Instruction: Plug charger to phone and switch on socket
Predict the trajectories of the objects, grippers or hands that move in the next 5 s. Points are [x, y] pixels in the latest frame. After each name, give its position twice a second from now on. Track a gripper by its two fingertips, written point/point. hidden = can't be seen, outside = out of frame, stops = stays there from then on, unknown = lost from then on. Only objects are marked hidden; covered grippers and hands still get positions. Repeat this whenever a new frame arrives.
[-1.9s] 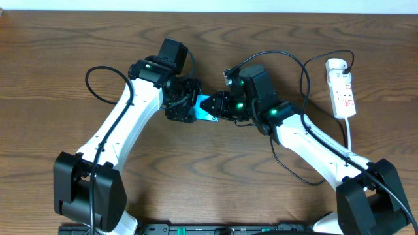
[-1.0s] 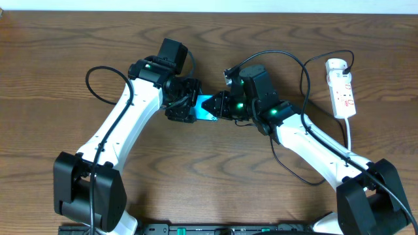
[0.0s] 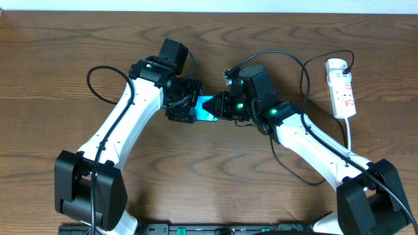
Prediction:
blue-screen smartphone: [201, 108] [204, 107] [207, 107] [217, 97] [214, 76] [207, 82] [209, 78] [211, 74] [211, 70] [205, 63] [201, 60]
robot's left gripper: [196, 119]/[201, 97] [195, 108]/[196, 104] [185, 112]/[190, 93] [163, 105]/[174, 77] [162, 100]/[175, 73] [162, 94]/[176, 67] [167, 83]/[180, 59] [175, 89]/[187, 68] [176, 84]/[187, 64] [187, 78]/[199, 59] [187, 68]/[199, 49]
robot's right gripper: [204, 106]/[204, 106] [205, 107]/[205, 107] [207, 108]/[207, 108] [223, 94]/[223, 94] [221, 75]/[221, 75] [215, 81]/[215, 81] [219, 78]/[219, 78] [219, 78]/[219, 78] [221, 66]/[221, 66] [210, 64]/[210, 64] [207, 63]/[207, 63]

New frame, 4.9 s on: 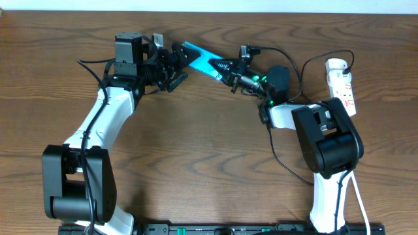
blue-screen smartphone: [202, 61] [199, 57] [200, 55] [201, 52] [199, 52] [198, 52] stops
robot's left gripper: [187, 72]/[199, 53] [186, 60]/[196, 40] [192, 55]/[199, 36] [192, 52]/[197, 36] [195, 50]/[199, 35] [198, 49]/[201, 38] [198, 47]/[199, 41] [198, 46]/[199, 43] stops
robot's right gripper: [209, 62]/[209, 62] [206, 58]/[206, 58] [208, 55]/[208, 55] [208, 55]/[208, 55] stops

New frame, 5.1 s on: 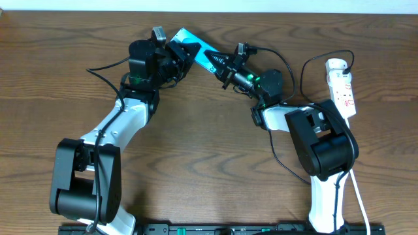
blue-screen smartphone: [197, 50] [197, 51] [197, 51] [197, 50] [189, 50] [177, 48] [167, 50] [167, 55] [168, 58] [168, 60] [174, 66]
robot's left gripper: [198, 46]/[199, 45] [198, 46]/[199, 45] [198, 46]/[199, 45] [198, 45]/[199, 45] [192, 46]/[193, 45] [177, 43]/[177, 42] [166, 46]/[166, 45] [169, 50]/[169, 50] [169, 54]/[170, 54] [169, 55]/[170, 54] [174, 60]/[175, 59]
robot's right gripper: [205, 54]/[205, 54] [205, 55]/[205, 55] [205, 54]/[204, 57] [202, 56]/[201, 62] [202, 55]/[199, 66] [208, 57]/[207, 69] [224, 65]/[224, 73] [224, 63]/[224, 73] [229, 76]/[244, 92] [252, 72]/[278, 84] [260, 103]/[290, 106]

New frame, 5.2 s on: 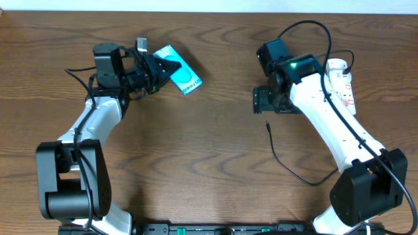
blue-screen smartphone: [178, 69] [187, 75] stops
robot's left gripper: [180, 66]/[180, 66] [190, 71]/[190, 71] [190, 74]/[190, 74] stops
robot's right gripper: [260, 107]/[288, 107] [260, 120]/[287, 120] [258, 130]/[283, 130] [256, 130]/[280, 130] [257, 130]/[277, 127] [259, 136]/[278, 132] [260, 134]/[274, 131] [260, 134]/[273, 131] [262, 132]/[273, 130] [265, 131]/[275, 129] [266, 130]/[273, 129]

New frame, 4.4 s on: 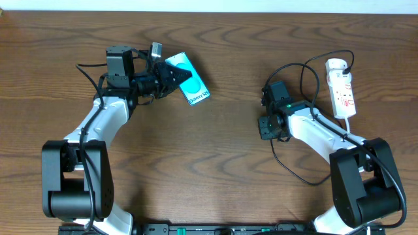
blue-screen smartphone: [187, 78] [187, 78] [187, 78] [187, 78] [187, 78] [187, 78] [187, 78] [187, 78] [185, 76] [180, 72] [182, 70]
black charger cable: [313, 124] [313, 124] [313, 124] [313, 124] [313, 124] [313, 124] [313, 124] [311, 125] [302, 122] [288, 119] [280, 120]
robot's left gripper: [190, 75]/[190, 74] [190, 75]/[190, 74] [190, 75]/[190, 74] [190, 75]/[190, 74] [190, 75]/[190, 74] [190, 75]/[190, 74] [190, 75]/[190, 74] [190, 75]/[190, 74] [190, 75]/[190, 74] [184, 68]/[184, 68] [186, 66]/[186, 65]
robot's right gripper: [265, 131]/[276, 129] [265, 130]/[273, 129] [266, 130]/[272, 129] [267, 130]/[270, 130] [268, 130]/[269, 129] [268, 129]/[268, 129] [266, 129]/[266, 129] [261, 132]/[261, 132] [247, 114]/[247, 114] [223, 114]/[223, 114] [212, 121]/[212, 121]

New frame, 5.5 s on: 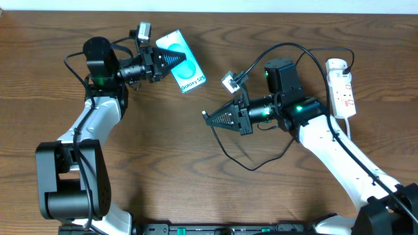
blue-screen smartphone: [181, 61] [178, 56] [176, 53] [178, 52] [181, 52] [181, 52] [178, 53] [181, 54] stops
black charger cable: [276, 120] [276, 114] [276, 109] [276, 109] [274, 109] stops
robot's left gripper: [185, 57]/[185, 56] [183, 52]/[183, 51] [180, 47]/[180, 47] [183, 48]/[183, 47] [188, 46]/[188, 46] [182, 47]/[182, 46] [181, 48]/[181, 48] [185, 49]/[185, 49] stops
robot's right gripper: [207, 121]/[207, 121] [207, 105]/[207, 105] [209, 96]/[209, 96] [209, 94]/[209, 94] [205, 97]/[205, 97] [205, 96]/[205, 96] [199, 98]/[199, 98] [199, 98]/[199, 98] [200, 97]/[200, 97] stops

